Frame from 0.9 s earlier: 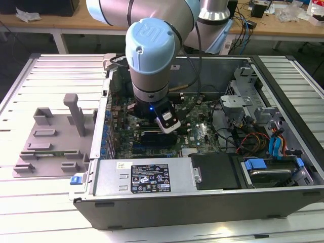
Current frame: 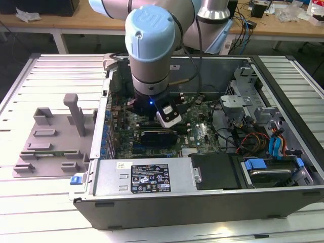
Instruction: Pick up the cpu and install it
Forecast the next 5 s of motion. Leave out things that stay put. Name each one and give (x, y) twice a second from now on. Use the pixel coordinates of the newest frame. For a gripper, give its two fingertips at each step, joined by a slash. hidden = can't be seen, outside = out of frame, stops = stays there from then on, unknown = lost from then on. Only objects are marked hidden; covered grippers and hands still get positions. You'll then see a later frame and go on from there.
gripper: (152, 119)/(152, 119) (153, 118)/(152, 118) (152, 119)/(152, 119) (151, 119)/(151, 119) (151, 120)/(151, 120) (151, 120)/(150, 120) (151, 116)/(151, 116) (151, 111)/(151, 111) (153, 112)/(153, 112) (162, 112)/(161, 112) (168, 108)/(167, 108)

